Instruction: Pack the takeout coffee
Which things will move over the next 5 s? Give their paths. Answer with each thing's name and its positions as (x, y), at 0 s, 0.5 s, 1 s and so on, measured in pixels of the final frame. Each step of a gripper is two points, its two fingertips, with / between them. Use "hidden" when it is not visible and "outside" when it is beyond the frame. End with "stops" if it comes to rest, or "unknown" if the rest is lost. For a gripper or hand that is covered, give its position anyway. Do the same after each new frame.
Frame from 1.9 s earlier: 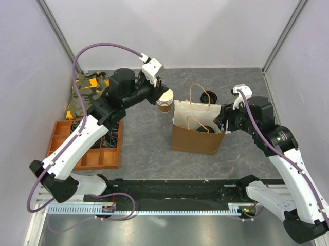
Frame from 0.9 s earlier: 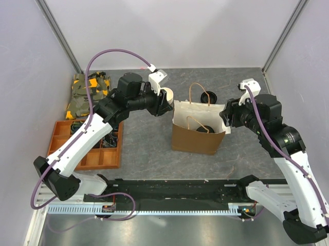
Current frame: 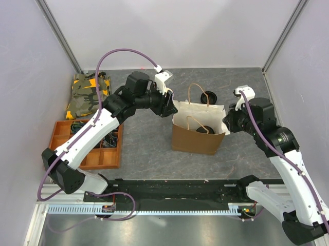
brown paper bag: (198, 127) (198, 129) (199, 133) (199, 135) (199, 137) (197, 140) (195, 148) (194, 148) (193, 143) (192, 139) (194, 135)
coffee cup with black lid: (205, 134) (205, 136) (206, 140) (207, 143) (207, 145) (203, 147) (203, 154) (204, 153) (202, 148) (200, 145) (199, 141)
robot's left gripper: (171, 106)/(177, 111) (167, 107)/(174, 113) (163, 114)/(170, 123) (167, 113)/(174, 122) (172, 116)/(177, 121) (171, 124)/(171, 124) (166, 141)/(166, 141) (164, 141)/(164, 141) (161, 136)/(161, 136) (161, 131)/(162, 133) (163, 122)/(167, 127)
robot's right gripper: (224, 120)/(225, 119) (223, 126)/(223, 126) (222, 133)/(222, 133) (220, 138)/(220, 138) (220, 140)/(220, 140) (219, 142)/(219, 142) (217, 150)/(217, 150) (216, 151)/(216, 151) (211, 142)/(214, 137) (211, 129)/(222, 117) (214, 107)/(228, 100)

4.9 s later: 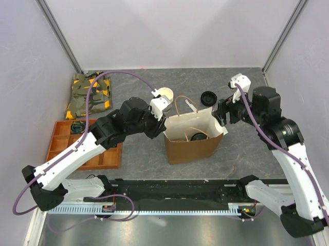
white wrapped straw: (203, 117) (203, 117) (203, 117) (203, 117) (204, 118) hidden (215, 66) (200, 58) (188, 61) (181, 71) (177, 91)
robot's left gripper: (162, 124)/(166, 128) (161, 116)/(171, 127) (163, 96)/(176, 109) (153, 76)/(169, 87) (152, 76)/(168, 88) (149, 75)/(165, 86) (150, 54)/(165, 60) (174, 54)/(182, 63) (180, 48)/(186, 57) (183, 47)/(183, 47) (176, 80)/(176, 80)
robot's right gripper: (213, 113)/(227, 104) (229, 99)/(243, 96) (229, 135)/(237, 130) (219, 134)/(223, 130) (216, 133)/(219, 131) (222, 121)/(222, 121) (227, 88)/(227, 88) (207, 83)/(207, 83) (195, 94)/(195, 94) (192, 98)/(192, 98) (196, 93)/(210, 79)

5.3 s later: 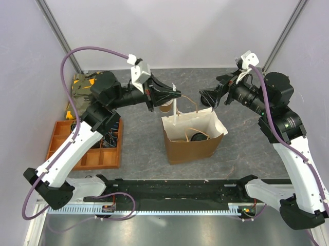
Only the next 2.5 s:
white wrapped straw: (175, 105) (177, 122) (184, 128) (195, 132) stops
robot's left gripper: (181, 93)/(181, 93) (190, 113)/(190, 113) (191, 117)/(193, 127) (188, 89)/(194, 110) (133, 72)/(148, 83) (118, 106)/(133, 110)
robot's right gripper: (201, 90)/(217, 78) (205, 88)/(221, 77) (207, 88)/(224, 77) (207, 87)/(224, 77) (207, 79)/(224, 73) (228, 102)/(246, 99)

